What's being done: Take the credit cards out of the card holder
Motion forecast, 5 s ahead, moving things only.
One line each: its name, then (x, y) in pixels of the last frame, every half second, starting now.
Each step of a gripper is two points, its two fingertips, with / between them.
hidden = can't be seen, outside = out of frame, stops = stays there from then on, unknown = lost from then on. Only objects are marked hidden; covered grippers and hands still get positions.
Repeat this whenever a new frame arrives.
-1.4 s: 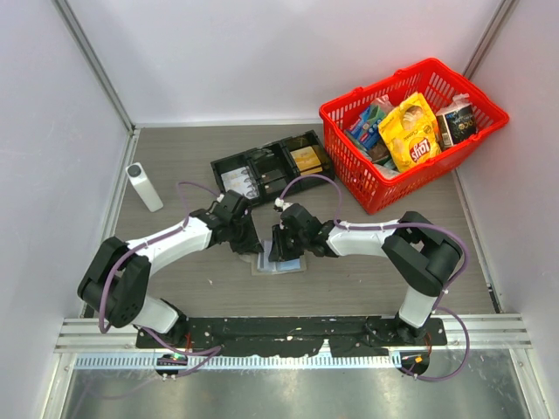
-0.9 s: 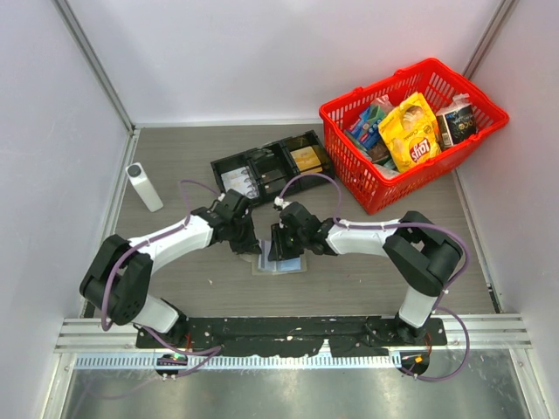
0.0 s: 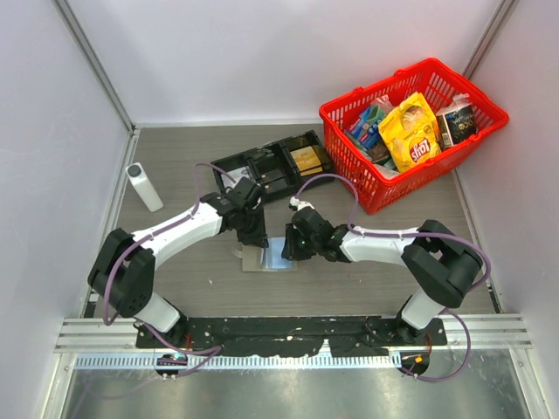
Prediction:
white credit card: hidden hidden (282, 252) (282, 252) (282, 252) (281, 253) (279, 254) (274, 255) (262, 251) (255, 230) (258, 211)
robot's left gripper: (265, 245)/(268, 245) (275, 248)/(280, 247) (254, 245)/(263, 243) (268, 230)/(277, 226) (273, 244)/(279, 241) (269, 251)/(275, 248) (274, 251)/(276, 250) (269, 250)/(269, 250) (256, 248)/(256, 248) (249, 224)/(249, 224) (253, 211)/(253, 211)
robot's right gripper: (283, 255)/(288, 255) (294, 247)/(299, 247) (290, 242)/(295, 242) (283, 244)/(287, 244) (285, 248)/(289, 248) (285, 249)/(289, 249) (285, 249)/(289, 249) (285, 249)/(288, 249) (287, 249)/(291, 249) (275, 221)/(288, 223) (265, 217)/(271, 220)

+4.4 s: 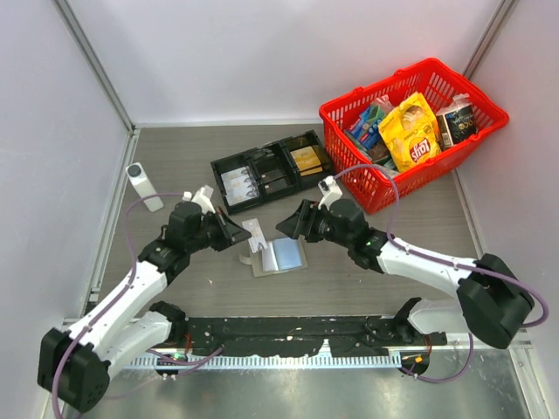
white credit card: (254, 236) (258, 212) (259, 211) (268, 219) (271, 224) (260, 215) (250, 207) (237, 195) (237, 192) stops
robot's left gripper: (249, 233)/(249, 233) (252, 211)/(252, 211) (251, 214)/(254, 211) (244, 208)/(259, 212) (253, 218)/(263, 231) (266, 228)/(268, 231) (264, 221)/(264, 221) (232, 189)/(232, 189) (242, 181)/(244, 180) (219, 178)/(236, 169) (138, 183)/(171, 165)
robot's right gripper: (278, 226)/(292, 227) (267, 219)/(274, 222) (268, 217)/(268, 217) (282, 219)/(282, 219) (287, 233)/(287, 233) (286, 237)/(286, 237) (288, 224)/(297, 215) (304, 203)/(326, 198) (320, 199)/(344, 195) (347, 190)/(375, 188) (409, 168)/(444, 178)

